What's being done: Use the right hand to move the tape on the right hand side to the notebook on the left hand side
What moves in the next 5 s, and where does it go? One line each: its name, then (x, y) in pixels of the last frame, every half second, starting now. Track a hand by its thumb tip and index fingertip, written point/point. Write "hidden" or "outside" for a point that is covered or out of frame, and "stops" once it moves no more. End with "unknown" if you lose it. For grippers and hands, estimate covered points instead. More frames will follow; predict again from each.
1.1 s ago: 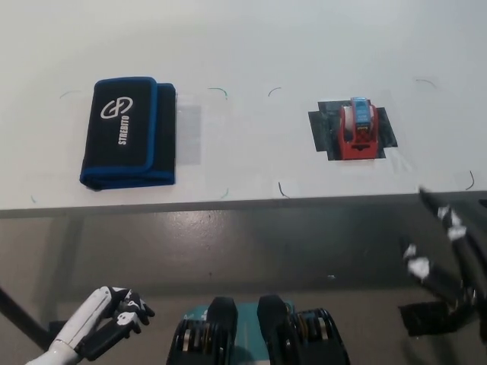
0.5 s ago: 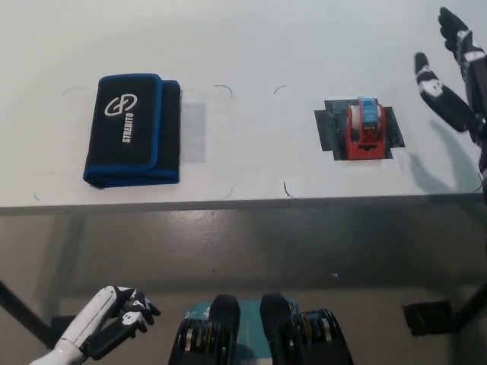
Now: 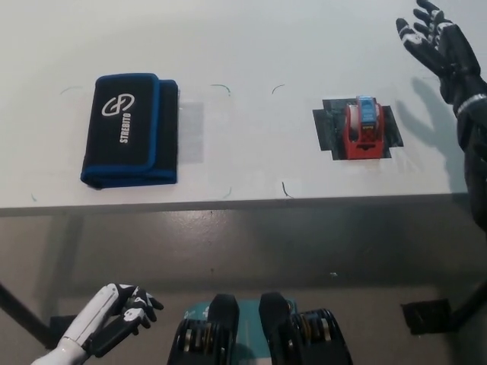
red tape dispenser: (363, 129) (363, 129) (363, 129) (358, 129) (345, 129) (321, 131) (282, 138) (250, 146) (233, 152) stops
right robot hand: (400, 21)/(419, 2) (378, 63)/(393, 48) (367, 93)/(384, 80) (354, 99)/(371, 85) (337, 100)/(353, 86) (312, 102)/(328, 88) (270, 108)/(286, 94) (237, 116)/(252, 101) (221, 122)/(234, 107) (219, 124)/(231, 107) (258, 112)/(269, 92)

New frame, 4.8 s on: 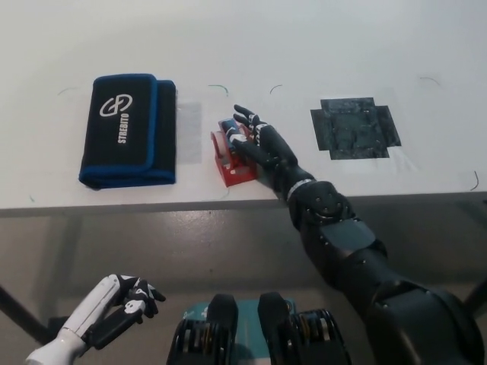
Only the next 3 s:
left robot hand: (155, 311)/(164, 299) (155, 313)/(164, 301) (157, 315)/(166, 304) (156, 313)/(165, 301) (153, 320)/(162, 310) (151, 324)/(160, 314) (151, 324)/(160, 313)
right robot hand: (224, 125)/(235, 106) (308, 94)/(320, 70) (349, 157)/(371, 116) (407, 251)/(418, 201) (400, 277)/(414, 223) (393, 292)/(409, 236) (389, 291)/(404, 236)

